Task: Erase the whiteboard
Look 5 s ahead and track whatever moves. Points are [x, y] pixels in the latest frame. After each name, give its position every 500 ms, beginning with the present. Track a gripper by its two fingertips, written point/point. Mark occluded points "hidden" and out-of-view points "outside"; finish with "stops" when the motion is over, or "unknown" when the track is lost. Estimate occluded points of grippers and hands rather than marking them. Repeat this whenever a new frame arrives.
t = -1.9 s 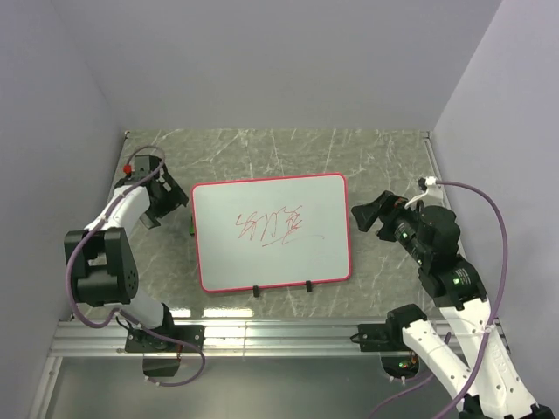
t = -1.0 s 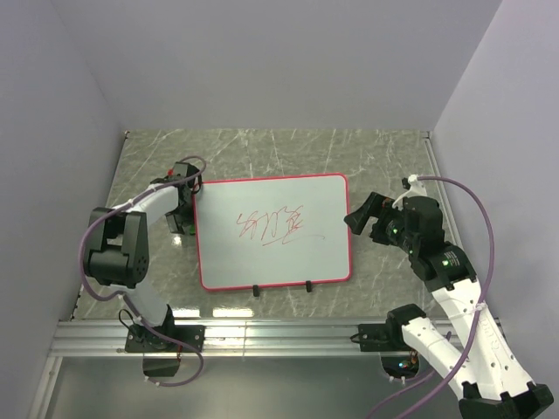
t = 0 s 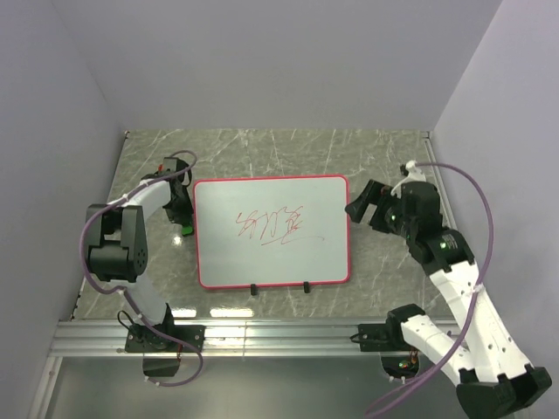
red-framed whiteboard: [272, 231] [272, 231] [275, 237] [267, 227] [264, 233] [264, 241] [270, 243] [270, 244] [270, 244] [269, 244] [264, 242]
green eraser: [187, 225] [180, 185] [196, 187] hidden hidden [184, 182] [184, 181] [185, 181] [182, 180] [178, 178] [239, 185]
robot's left gripper: [187, 223]/[187, 223] [179, 182]/[179, 182] [196, 179]/[196, 179] [210, 176]/[210, 176] [195, 190]/[197, 189] [166, 180]/[184, 167] [186, 188]/[198, 174] [183, 191]/[193, 178] [183, 185]/[185, 183] [179, 180]/[179, 179] [231, 171]/[232, 171]
robot's right gripper: [348, 207]/[375, 216] [342, 178]/[362, 189] [333, 190]/[346, 198] [333, 197]/[335, 198] [327, 204]/[329, 204] [333, 214]/[335, 214] [340, 226]/[342, 227] [341, 230]/[343, 230] [340, 232]/[342, 232] [339, 231]/[341, 231] [333, 227]/[335, 227]

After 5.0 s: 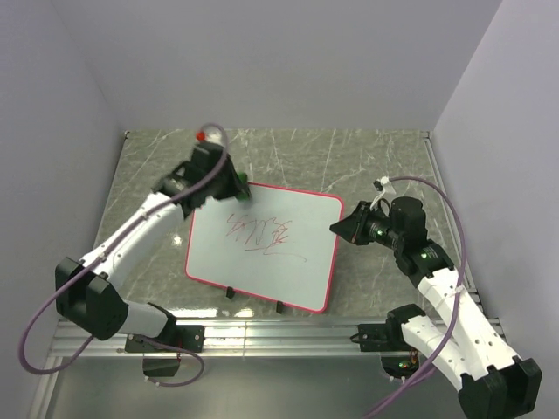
red-framed whiteboard: [264, 242] [263, 242] [263, 241] [264, 240] [263, 240] [263, 240] [267, 233] [271, 226] [267, 226] [265, 225] [268, 220]
green eraser: [243, 186] [305, 233] [248, 220] [219, 213] [221, 213] [226, 215] [265, 232] [301, 247] [264, 221] [239, 203] [277, 223]
robot's left gripper: [243, 187]/[244, 187] [306, 235]/[306, 235] [256, 222]/[257, 222] [214, 214]/[214, 214] [252, 207]/[252, 207] [227, 217]/[228, 217] [252, 236]/[253, 236] [303, 250]/[304, 250] [257, 210]/[258, 210] [240, 206]/[241, 205] [288, 227]/[289, 227]
robot's right gripper: [332, 227]/[334, 227] [332, 231]/[334, 231] [331, 233]/[334, 233] [332, 235]/[335, 235] [332, 237]/[335, 237] [330, 236]/[333, 236] [332, 233]/[334, 233] [335, 234]/[339, 234] [329, 234]/[333, 234] [328, 235]/[331, 235] [332, 239]/[335, 239]

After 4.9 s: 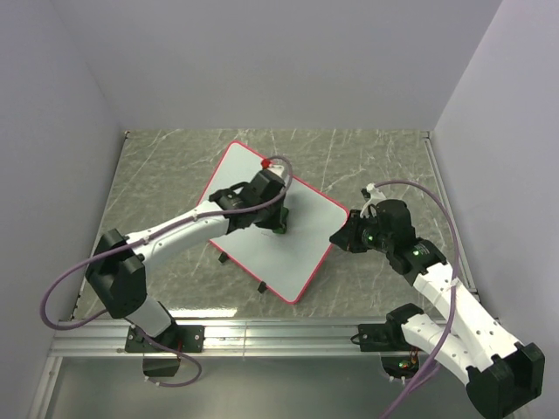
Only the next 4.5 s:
green eraser: [281, 220] [267, 233] [279, 247] [294, 260] [294, 239] [229, 202] [177, 219] [162, 239] stops
robot's left gripper: [282, 223]/[282, 223] [273, 234]/[273, 234] [252, 240]/[252, 240] [303, 268]/[303, 268] [310, 253]/[310, 253] [225, 185]/[225, 185] [165, 221]/[169, 220] [164, 239]/[182, 230] [147, 198]/[175, 182] [143, 156]/[171, 137]
robot's right gripper: [331, 238]/[334, 238] [331, 238]/[333, 238] [330, 237]/[333, 237] [332, 237]/[335, 237] [331, 237]/[334, 237] [319, 237]/[341, 236] [335, 219]/[361, 217] [348, 232]/[375, 230] [350, 217]/[379, 214] [376, 179]/[407, 179]

